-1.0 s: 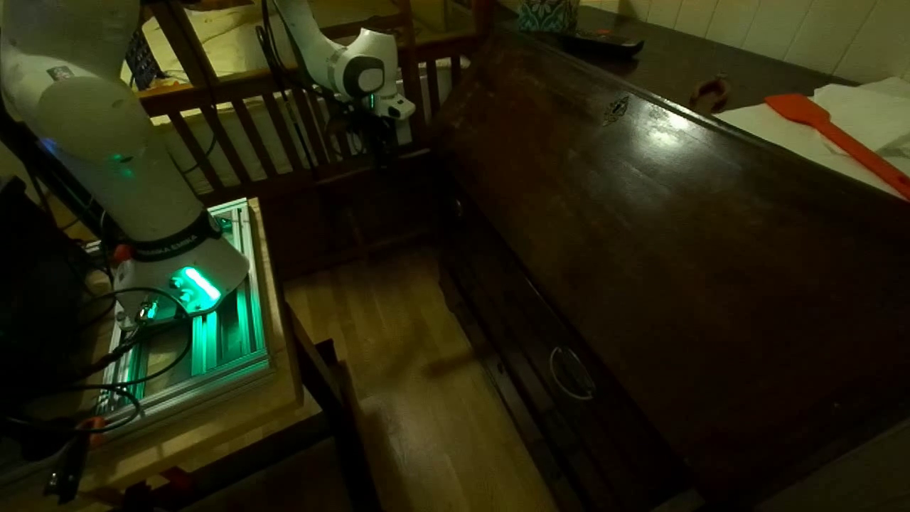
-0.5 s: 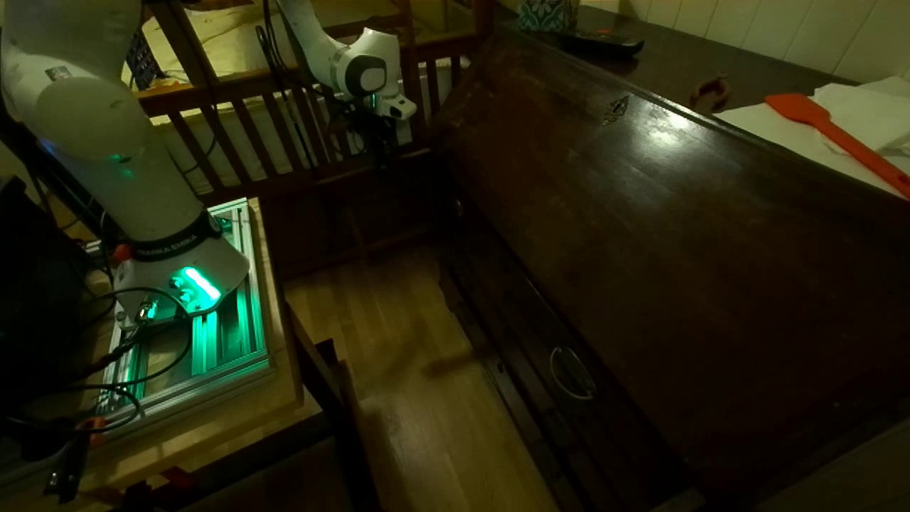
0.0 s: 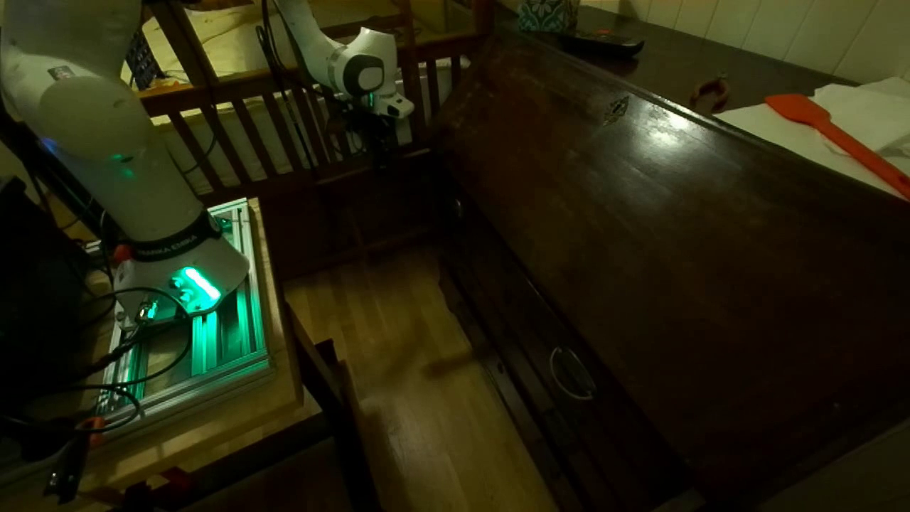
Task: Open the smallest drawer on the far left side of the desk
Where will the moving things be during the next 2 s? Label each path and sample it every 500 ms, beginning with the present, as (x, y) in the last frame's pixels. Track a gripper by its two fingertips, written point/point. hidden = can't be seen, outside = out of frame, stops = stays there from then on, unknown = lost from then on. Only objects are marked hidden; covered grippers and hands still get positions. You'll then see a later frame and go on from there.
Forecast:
gripper: (382, 173)/(378, 166) (377, 167)/(369, 153) (356, 135)/(352, 119) (348, 113)/(346, 96) (294, 84)/(296, 73)

